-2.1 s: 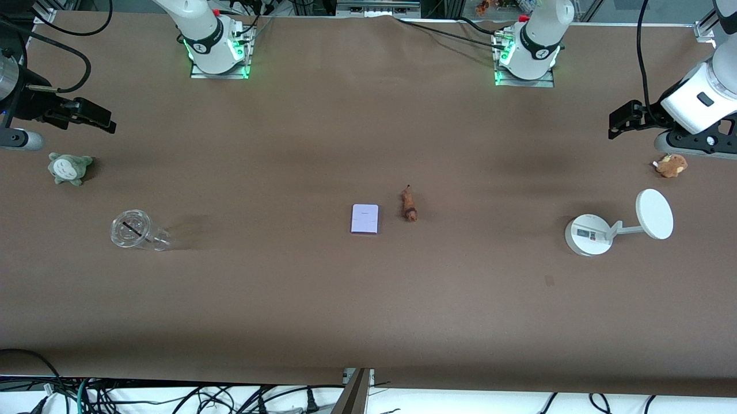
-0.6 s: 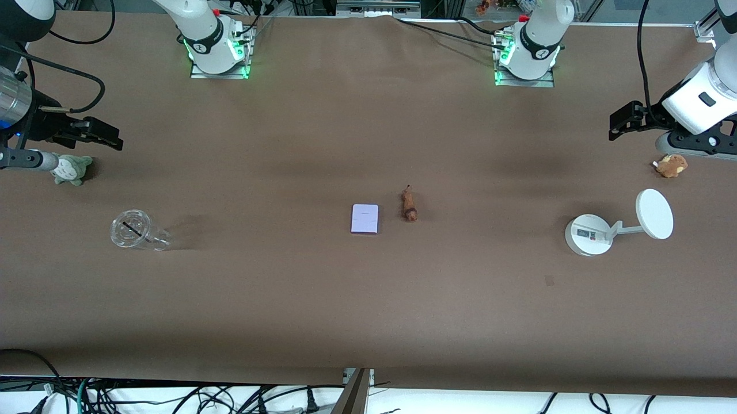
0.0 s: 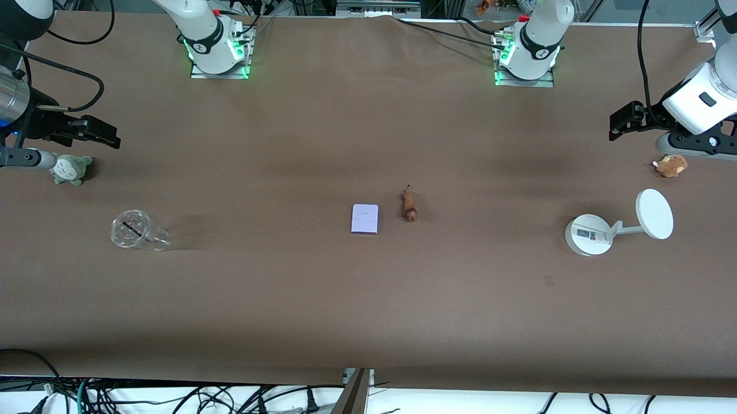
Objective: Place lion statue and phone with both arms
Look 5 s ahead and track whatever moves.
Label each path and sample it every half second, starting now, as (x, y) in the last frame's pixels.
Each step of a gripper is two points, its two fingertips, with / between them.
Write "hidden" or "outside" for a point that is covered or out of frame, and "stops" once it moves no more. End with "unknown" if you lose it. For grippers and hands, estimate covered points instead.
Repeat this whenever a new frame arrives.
brown lion statue: (409, 205) (409, 205) (409, 205) (409, 205) hidden hidden hidden hidden hidden (531, 231) (531, 231)
robot's left gripper: (612, 136)/(658, 141) (606, 136)/(650, 142) (505, 169)/(543, 173) (425, 191)/(458, 189) (399, 203)/(429, 202) (401, 208)/(420, 207) (424, 216)/(435, 215) (507, 224)/(520, 223) (535, 230)/(548, 231) (525, 233)/(537, 234) (534, 230)/(564, 233)
robot's right gripper: (74, 143)/(117, 145) (71, 143)/(115, 145) (72, 143)/(116, 145) (73, 143)/(117, 146) (74, 141)/(118, 143) (75, 140)/(118, 142) (90, 145)/(133, 145) (137, 153)/(180, 154) (225, 183)/(264, 186) (296, 211)/(331, 211) (323, 215)/(356, 213)

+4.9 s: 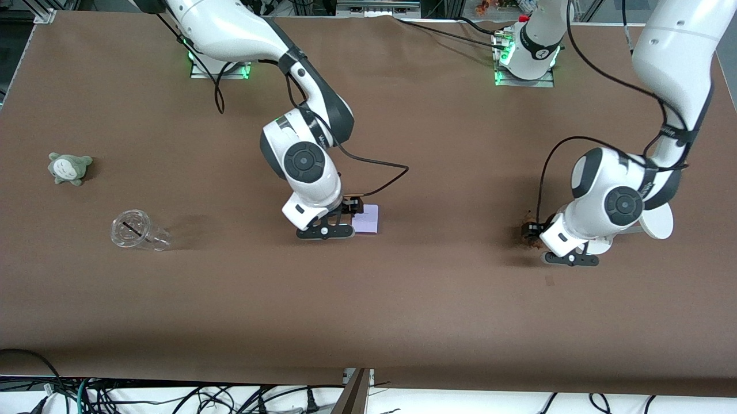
lavender folded phone: (365, 219) (365, 219) (365, 219) (365, 219) (365, 219) (358, 218) (319, 214) (237, 208) (196, 215) (195, 227) (198, 235)
robot's left gripper: (527, 233)/(550, 235) (574, 214)/(614, 215) (620, 188)/(666, 194) (637, 170)/(686, 173) (629, 160)/(677, 163) (627, 157)/(675, 160) stops
robot's right gripper: (318, 215)/(351, 214) (338, 218)/(369, 215) (345, 223)/(375, 219) (350, 223)/(380, 219) (352, 224)/(378, 221) (349, 225)/(375, 222) (302, 219)/(333, 217) (210, 206)/(245, 203) (172, 220)/(205, 216) (178, 231)/(207, 227) (181, 239)/(209, 236)

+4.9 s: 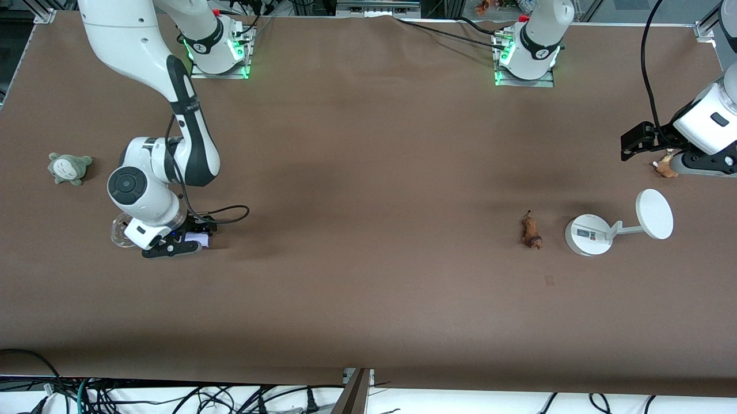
robot's right gripper: (180, 237)/(208, 233) (183, 243)/(210, 240) (187, 245)/(213, 241) (185, 247)/(215, 241) (189, 243)/(219, 237) (165, 212)/(199, 207) (119, 170)/(161, 167) (101, 160)/(144, 159) (102, 158)/(145, 157) (84, 156)/(129, 155) (77, 152)/(123, 151)

